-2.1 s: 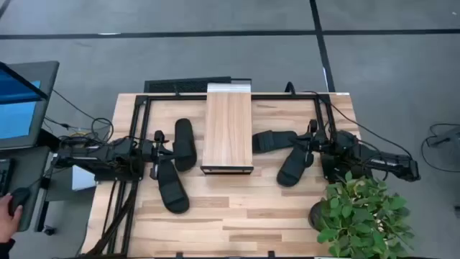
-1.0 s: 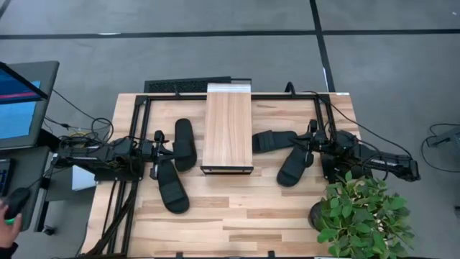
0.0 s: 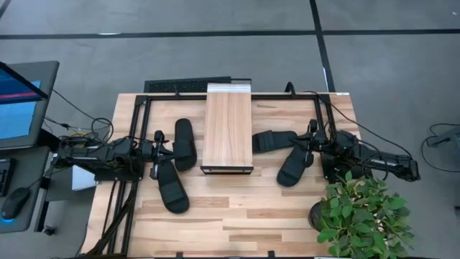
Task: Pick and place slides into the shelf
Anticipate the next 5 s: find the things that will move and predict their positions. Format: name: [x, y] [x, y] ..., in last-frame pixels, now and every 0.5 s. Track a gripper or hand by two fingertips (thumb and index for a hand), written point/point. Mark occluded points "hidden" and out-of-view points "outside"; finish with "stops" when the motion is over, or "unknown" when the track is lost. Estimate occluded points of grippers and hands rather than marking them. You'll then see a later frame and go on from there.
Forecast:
robot's right gripper: [288, 138]/[288, 138] [288, 138]/[288, 138] [288, 138]/[288, 138] [288, 138]/[288, 138] [288, 138]/[288, 138] [288, 138]/[288, 138] [288, 138]/[288, 138] [288, 138]/[288, 138] [292, 133]/[292, 133] [294, 127]/[294, 127] [290, 124]/[291, 122]

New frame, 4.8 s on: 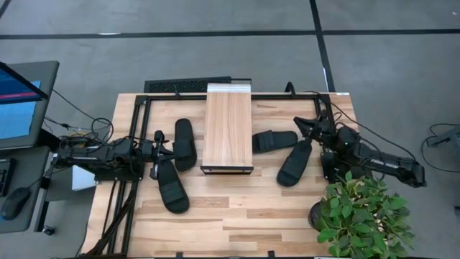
robot's right gripper: [294, 119]/[294, 118] [289, 128]/[290, 125] [286, 132]/[287, 129] [283, 138]/[284, 135] [281, 143]/[282, 141] [279, 150]/[280, 147] [276, 153]/[276, 150] [275, 150]/[276, 144] stops

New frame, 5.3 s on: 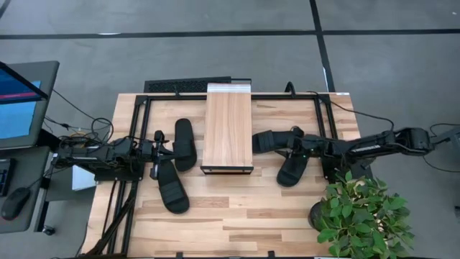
black slide sandal: [273, 141] [273, 141] [271, 141] [271, 141] [273, 139] [275, 132] [279, 119] [277, 109] [270, 100] [260, 96] [248, 95]
robot's right gripper: [274, 151]/[275, 145] [268, 151]/[269, 146] [265, 149]/[265, 148] [265, 149]/[265, 149] [267, 142]/[267, 142] [267, 140]/[267, 140] [272, 123]/[272, 122] [277, 107]/[277, 106] [265, 99]/[265, 99] [259, 104]/[259, 104] [245, 102]/[245, 102]

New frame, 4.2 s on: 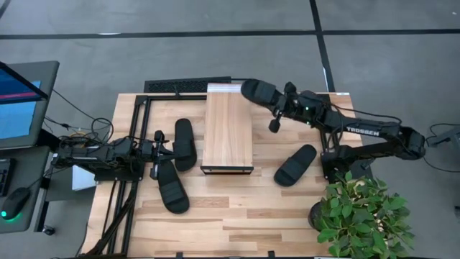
black slide sandal: [267, 96] [255, 96] [243, 95] [231, 94] [228, 93] [228, 92] [228, 89] [226, 87] stops
human hand: outside outside outside outside outside outside [261, 258]/[265, 253] [257, 258]/[261, 252] [254, 256]/[255, 248] stops
robot's right gripper: [260, 102]/[260, 102] [255, 105]/[255, 105] [239, 100]/[239, 100] [228, 102]/[228, 102] [224, 100]/[224, 100] [225, 98]/[225, 98] [225, 98]/[225, 98] [223, 94]/[223, 94] stops

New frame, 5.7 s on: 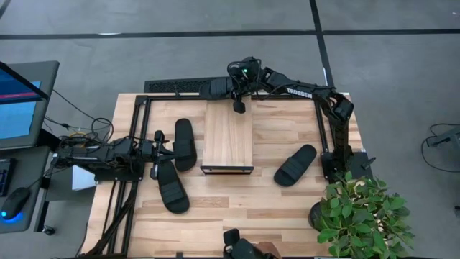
robot's right gripper: [220, 96]/[220, 95] [220, 96]/[220, 94] [220, 97]/[220, 94] [221, 98]/[220, 94] [223, 98]/[223, 94] [225, 98]/[225, 94] [226, 98]/[226, 94] [228, 97]/[228, 93] [229, 97]/[229, 93] stops

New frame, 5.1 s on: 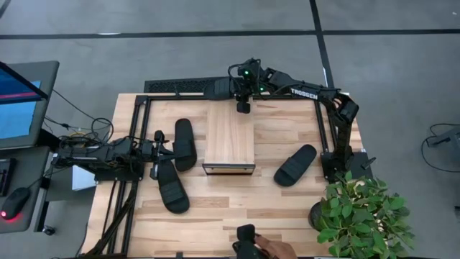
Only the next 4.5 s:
human hand: [263, 253]/[255, 238] [263, 254]/[256, 239] [264, 254]/[257, 241] [264, 255]/[257, 242] [264, 255]/[257, 242] [265, 255]/[258, 244] [267, 255]/[260, 243] [277, 256]/[273, 246] [289, 257]/[288, 250] outside
robot's right gripper: [231, 94]/[231, 89] [231, 92]/[232, 87] [233, 90]/[233, 85] [233, 91]/[233, 86] [233, 94]/[234, 84] [234, 95]/[234, 85] [235, 97]/[235, 87] [243, 89]/[244, 79] [253, 79]/[254, 69] [249, 116]/[247, 107]

